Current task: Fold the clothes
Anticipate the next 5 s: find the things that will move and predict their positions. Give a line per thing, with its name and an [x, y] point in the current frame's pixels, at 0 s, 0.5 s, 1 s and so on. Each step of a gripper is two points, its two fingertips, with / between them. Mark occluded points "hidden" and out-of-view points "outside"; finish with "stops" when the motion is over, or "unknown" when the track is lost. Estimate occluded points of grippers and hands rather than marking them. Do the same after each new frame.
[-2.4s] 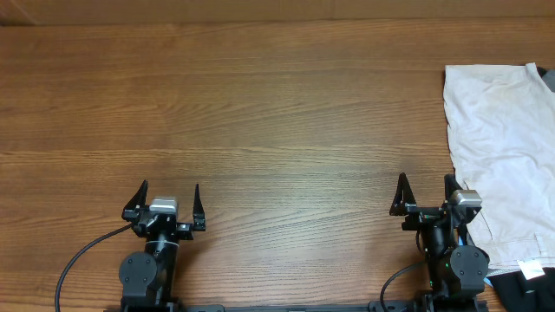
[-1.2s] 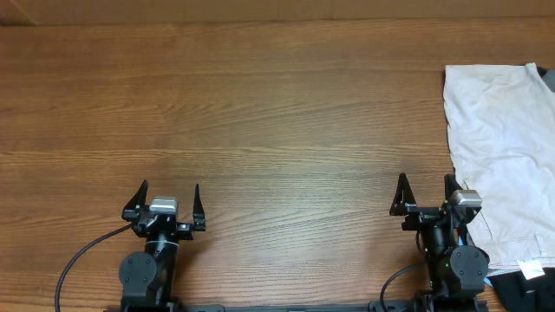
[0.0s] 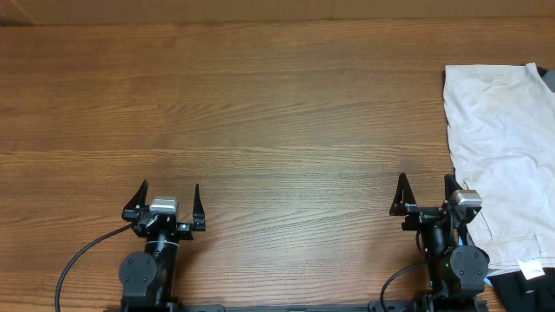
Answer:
robot's left gripper: [148, 182]/[196, 185] [148, 182]/[196, 185] [148, 182]/[196, 185] [148, 182]/[196, 185] [148, 182]/[196, 185] [146, 179]/[195, 182] [142, 186]/[191, 189] [141, 169]/[191, 173] stops
robot's right gripper: [401, 175]/[445, 175] [401, 175]/[445, 175] [401, 175]/[445, 175] [403, 175]/[447, 176] [403, 177]/[447, 180] [403, 177]/[447, 180] [411, 171]/[456, 176] [410, 154]/[456, 161] [402, 145]/[447, 151] [422, 150]/[469, 163] [438, 156]/[480, 174]

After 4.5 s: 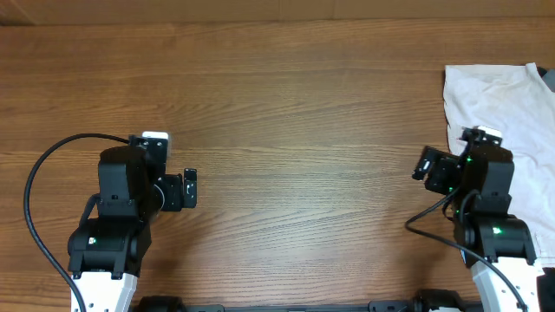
beige shorts: [522, 169] [522, 169] [522, 169] [522, 169] [522, 169] [522, 169] [522, 169] [522, 169] [522, 169] [518, 167] [499, 159]
robot's right gripper: [425, 151]/[471, 164] [437, 156]/[479, 174] [437, 149]/[474, 165] [441, 149]/[478, 165] [441, 157]/[471, 169] [449, 164]/[460, 168] [450, 142]/[476, 151] [445, 149]/[467, 154] [453, 152]/[458, 154] [465, 146]/[465, 146] [460, 113]/[460, 113]

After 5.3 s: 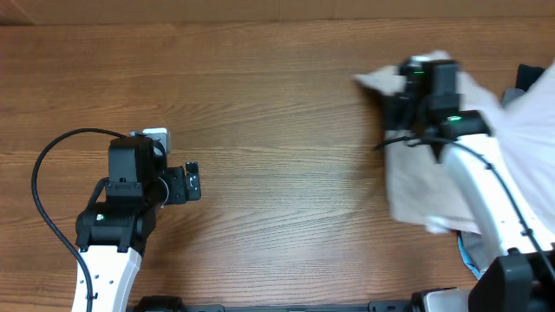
beige shorts: [487, 153] [411, 137] [390, 135] [386, 138] [352, 149] [248, 161] [207, 162] [203, 163] stops
robot's left gripper: [147, 174]/[193, 171] [150, 164]/[196, 162] [209, 178]/[246, 172] [287, 199]/[315, 189] [263, 220]/[264, 220] [117, 192]/[118, 189] [81, 174]/[82, 172] [92, 170]/[95, 166] [92, 175]/[95, 171] stops
robot's right gripper: [382, 102]/[382, 102] [291, 96]/[333, 87] [393, 102]/[439, 113] [408, 113]/[454, 127] [414, 114]/[459, 130] [372, 126]/[406, 127] [294, 87]/[323, 78] [225, 115]/[249, 97] [211, 97]/[236, 92] [218, 68]/[242, 79] [205, 90]/[232, 99]

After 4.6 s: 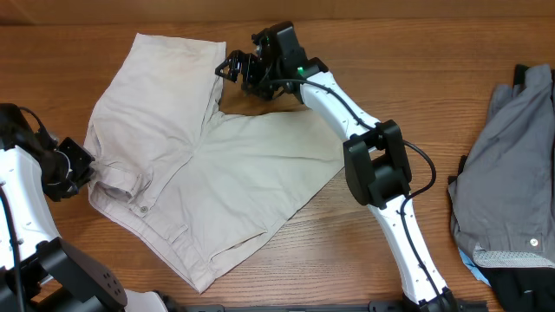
beige shorts: [203, 163] [203, 163] [203, 163] [213, 154] [223, 146] [259, 136] [276, 136] [284, 135] [284, 133] [285, 134] [288, 134]
robot's left gripper: [92, 177]/[96, 173] [93, 177]/[96, 174] [93, 178]/[96, 174] [93, 178]/[96, 174] [90, 156]/[91, 155] [135, 97]/[136, 97] [150, 87]/[152, 86] [131, 73]/[141, 67] [162, 147]/[176, 137] [198, 150]/[214, 143] [211, 169]/[227, 163]
robot's right gripper: [217, 74]/[243, 86] [202, 92]/[229, 99] [215, 94]/[227, 97] [222, 97]/[222, 97] [252, 95]/[252, 95] [317, 90]/[317, 90] [348, 98]/[348, 98] [367, 74]/[376, 79] [351, 72]/[359, 74] [336, 80]/[343, 81] [349, 85]/[349, 85]

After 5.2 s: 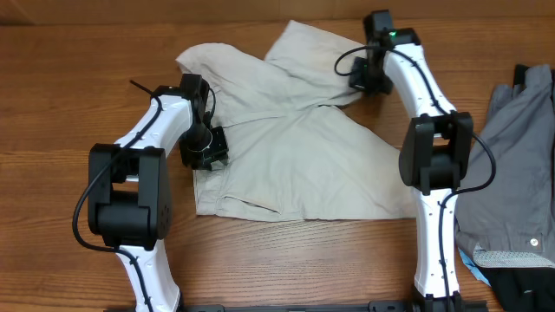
beige shorts: [290, 134] [301, 147] [305, 150] [306, 151] [309, 151] [311, 152] [310, 153] [272, 153] [272, 153] [272, 156] [269, 157]
robot's left gripper: [213, 168]/[226, 164] [217, 168]/[226, 164] [211, 150]/[239, 142] [223, 132]/[243, 126] [246, 123]/[253, 121] [243, 135]/[250, 132] [240, 135]/[241, 134] [203, 121]/[203, 121] [205, 137]/[205, 137] [192, 142]/[192, 141] [181, 147]/[181, 147]
robot's right gripper: [367, 91]/[367, 91] [390, 113]/[390, 113] [423, 94]/[437, 101] [425, 99]/[439, 106] [428, 97]/[441, 104] [430, 96]/[444, 104] [428, 94]/[445, 102] [406, 84]/[421, 91] [375, 110]/[387, 115] [392, 109]/[392, 109] [399, 117]/[404, 119]

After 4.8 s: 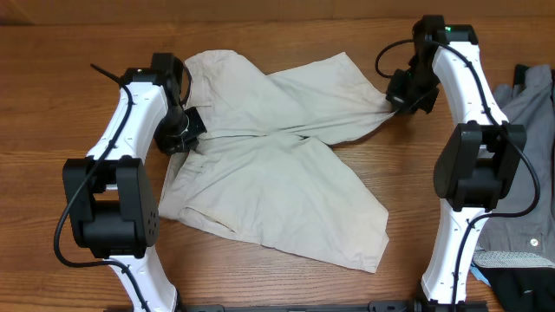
beige shorts: [272, 158] [265, 156] [260, 156] [259, 156] [259, 156] [259, 156] [259, 156] [258, 156] [259, 156] stops
robot's left gripper: [191, 149]/[191, 149] [172, 141]/[174, 140] [143, 162]/[160, 152] [140, 148]/[159, 138] [145, 162]/[164, 153] [151, 224]/[178, 206] [149, 240]/[171, 216] [155, 229]/[167, 213] [165, 219]/[165, 219] [170, 224]/[170, 224] [176, 227]/[176, 227]
robot's right gripper: [394, 112]/[397, 113] [408, 131]/[414, 133] [412, 122]/[418, 125] [462, 106]/[468, 111] [465, 148]/[471, 154] [387, 221]/[396, 230] [357, 235]/[372, 248] [358, 237]/[373, 251] [357, 240]/[375, 257] [344, 255]/[359, 273] [348, 259]/[361, 278]

